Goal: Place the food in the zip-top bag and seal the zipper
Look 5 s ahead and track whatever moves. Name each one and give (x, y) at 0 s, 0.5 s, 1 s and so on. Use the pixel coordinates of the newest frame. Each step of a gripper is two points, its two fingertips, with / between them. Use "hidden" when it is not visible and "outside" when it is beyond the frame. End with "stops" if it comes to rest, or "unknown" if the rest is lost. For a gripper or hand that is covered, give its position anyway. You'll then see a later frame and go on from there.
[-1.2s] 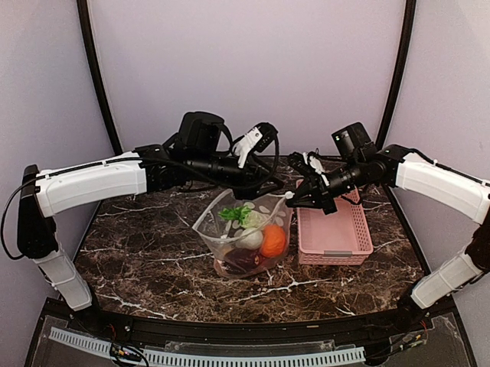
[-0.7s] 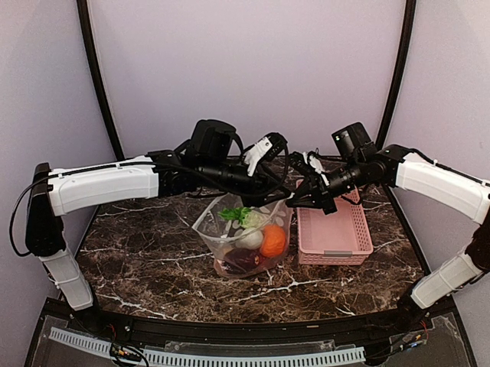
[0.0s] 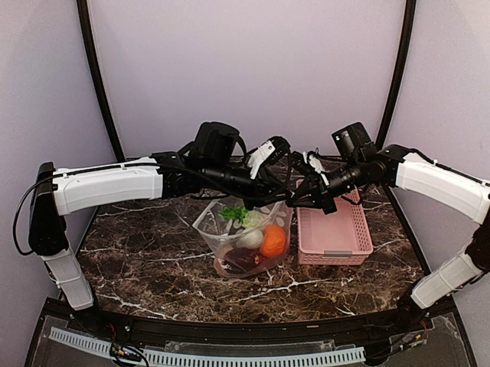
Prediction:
clear zip-top bag of food: (246, 234) (248, 233) (252, 232) (250, 227) (250, 228) (250, 227) (250, 226) (247, 227) (248, 203) (245, 212) (247, 236)
robot's left gripper: (288, 191)/(290, 196) (289, 192)/(290, 194) (280, 192)/(281, 195) (244, 194)/(246, 197) (213, 201)/(214, 203) (199, 207)/(200, 210) (193, 207)/(195, 210) (191, 207)/(193, 209) (203, 176)/(204, 178) (198, 208)/(200, 210) (182, 198)/(196, 217)
robot's right gripper: (287, 204)/(287, 204) (290, 204)/(290, 203) (293, 202)/(293, 202) (295, 198)/(295, 197) (297, 196)/(297, 196) (297, 197)/(297, 197) (298, 197)/(298, 196) (296, 199)/(296, 198) (283, 170)/(283, 169) (294, 210)/(294, 206) (307, 213)/(308, 194)

